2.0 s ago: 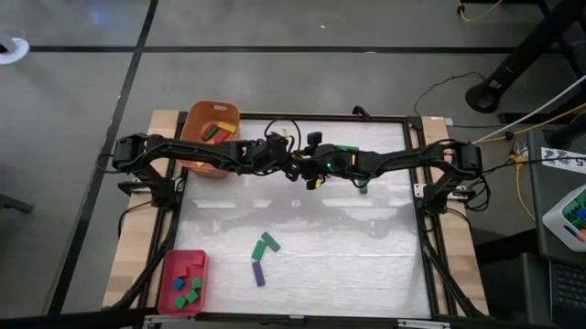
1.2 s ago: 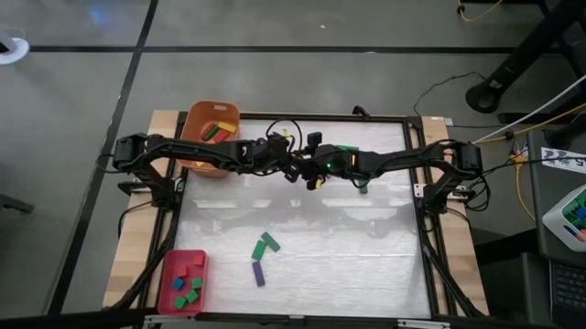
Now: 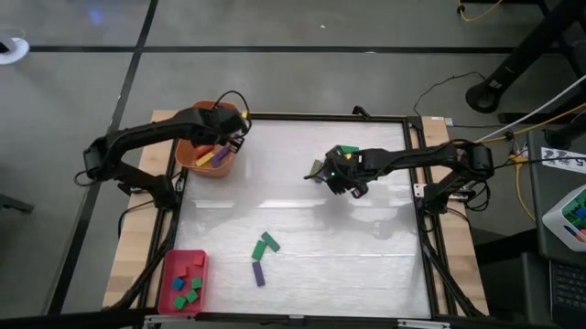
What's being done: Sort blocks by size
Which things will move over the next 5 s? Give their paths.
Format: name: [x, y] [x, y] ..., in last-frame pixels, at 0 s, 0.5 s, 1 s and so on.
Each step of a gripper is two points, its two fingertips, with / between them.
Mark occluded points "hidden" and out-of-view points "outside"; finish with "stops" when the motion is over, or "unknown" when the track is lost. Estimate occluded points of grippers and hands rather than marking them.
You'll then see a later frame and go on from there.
pink block: hidden [330, 167] [330, 167] [330, 167] hidden hidden [298, 171] [294, 169] [290, 166] [287, 164] hidden
robot's left gripper: [217, 129]/[222, 131] [214, 127]/[223, 131] [214, 127]/[223, 131] [215, 127]/[223, 131] [220, 134]/[228, 138] [253, 141]/[260, 145] [272, 163]/[278, 166] [280, 165]/[287, 169] [279, 161]/[286, 165] stops
robot's right gripper: [341, 177]/[334, 168] [339, 175]/[332, 166] [336, 178]/[329, 169] [335, 177]/[328, 169] [337, 181]/[333, 177] [325, 181]/[321, 177] [297, 169]/[294, 165] [291, 166]/[289, 160] [287, 163]/[286, 157] [286, 163]/[285, 157] [282, 166]/[281, 160]

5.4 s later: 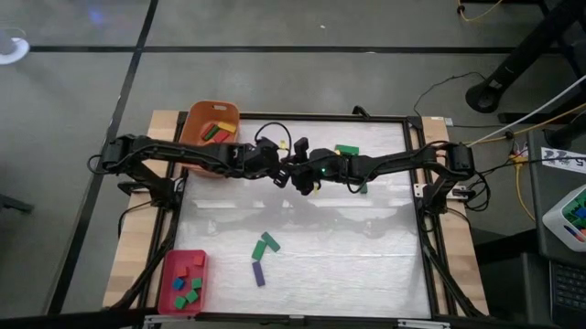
robot's left gripper: [280, 162]/[281, 163] [267, 173]/[269, 175] [210, 239]/[211, 240] [191, 259]/[193, 260] [217, 190]/[219, 191] [211, 151]/[214, 152] [213, 141]/[220, 144] [219, 137]/[227, 140] [219, 137]/[227, 140] [219, 137]/[227, 140] [234, 141]/[242, 144]
robot's right gripper: [282, 166]/[281, 160] [286, 169]/[284, 159] [304, 180]/[299, 171] [303, 196]/[297, 187] [303, 205]/[296, 196] [304, 219]/[298, 211] [325, 190]/[317, 183] [325, 176]/[317, 171] [325, 174]/[317, 169] [329, 179]/[321, 174] [330, 180]/[324, 176]

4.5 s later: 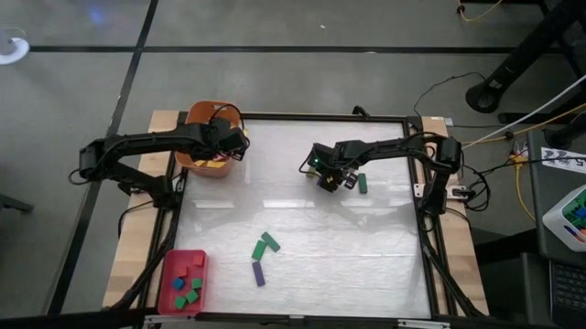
purple block: hidden hidden hidden [278, 156] [275, 155] [274, 154] hidden hidden [221, 148] hidden hidden
robot's left gripper: [219, 137]/[227, 140] [234, 141]/[242, 144] [266, 157]/[272, 161] [265, 160]/[271, 163] [267, 160]/[273, 162] [268, 161]/[271, 162] [266, 152]/[268, 153] [225, 136]/[228, 137] [220, 132]/[228, 135] [276, 127]/[283, 131] [297, 153]/[303, 159]
robot's right gripper: [329, 179]/[321, 174] [330, 180]/[324, 176] [316, 172]/[312, 168] [282, 157]/[280, 152] [274, 158]/[272, 153] [272, 155]/[271, 151] [277, 150]/[275, 141] [312, 156]/[307, 148] [335, 161]/[329, 152] [356, 168]/[353, 158] [352, 178]/[349, 168]

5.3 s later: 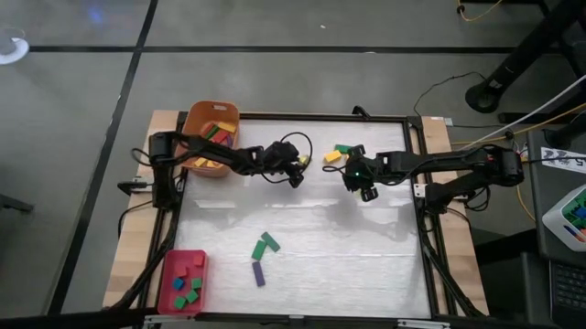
olive green block: [303, 163] [303, 163] [303, 163] [303, 163] [302, 149] [252, 133] hidden hidden hidden hidden hidden
robot's left gripper: [300, 160]/[305, 166] [300, 163]/[304, 170] [298, 162]/[302, 169] [299, 163]/[301, 167] [302, 153]/[302, 155] [248, 137]/[249, 139] [217, 135]/[222, 138] [211, 143]/[218, 147] [210, 144]/[217, 149] [212, 143]/[219, 148] [219, 144]/[225, 149]
robot's right gripper: [351, 178]/[348, 168] [349, 177]/[346, 167] [348, 177]/[346, 167] [348, 177]/[346, 167] [349, 170]/[351, 160] [353, 168]/[358, 159] [348, 165]/[355, 157] [349, 163]/[357, 157] [347, 164]/[355, 157] [348, 165]/[356, 160] [343, 167]/[348, 162]

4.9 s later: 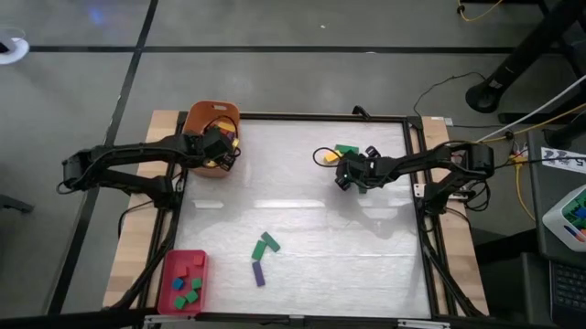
wide yellow block: hidden [327, 154] [311, 154] [304, 154] [304, 154] [304, 154] [305, 154] [307, 155] [307, 158] [306, 162] [304, 169]
robot's left gripper: [214, 144]/[221, 148] [254, 153]/[259, 157] [273, 156]/[277, 159] [289, 156]/[293, 158] [293, 155]/[297, 158] [294, 155]/[297, 157] [294, 153]/[298, 156] [299, 155]/[303, 157] [300, 158]/[304, 160] [300, 159]/[303, 162] [299, 166]/[304, 171]
robot's right gripper: [347, 166]/[352, 162] [328, 160]/[331, 152] [305, 155]/[306, 146] [303, 159]/[303, 150] [302, 160]/[302, 151] [302, 160]/[302, 151] [301, 160]/[302, 151] [304, 161]/[304, 152] [304, 165]/[304, 157] [304, 167]/[304, 159] [303, 174]/[301, 165]

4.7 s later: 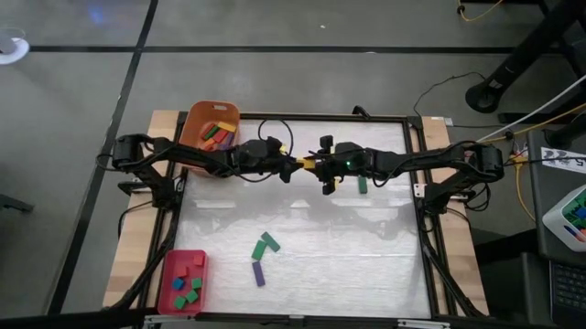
wide yellow block: [306, 164] [303, 172] [301, 178] [300, 174] [298, 165] [266, 136] [223, 130] [213, 146] hidden hidden hidden
wide yellow block: hidden hidden [332, 156] [332, 156] [332, 156] [332, 156] [332, 156] [330, 157] [325, 160] [317, 165] [298, 178]
robot's left gripper: [298, 160]/[303, 164] [301, 172]/[304, 178] [301, 180]/[302, 186] [301, 181]/[302, 185] [300, 175]/[301, 178] [263, 136]/[267, 139] [221, 133]/[229, 137] [218, 136]/[227, 139] [232, 136]/[240, 139] [254, 140]/[260, 145] [273, 159]/[278, 163]
robot's right gripper: [303, 169]/[303, 161] [302, 178]/[300, 169] [300, 183]/[298, 175] [301, 183]/[298, 175] [303, 180]/[300, 167] [328, 168]/[323, 155] [333, 170]/[326, 159] [337, 161]/[330, 151] [336, 164]/[331, 155] [320, 165]/[317, 159] [300, 177]/[297, 171]

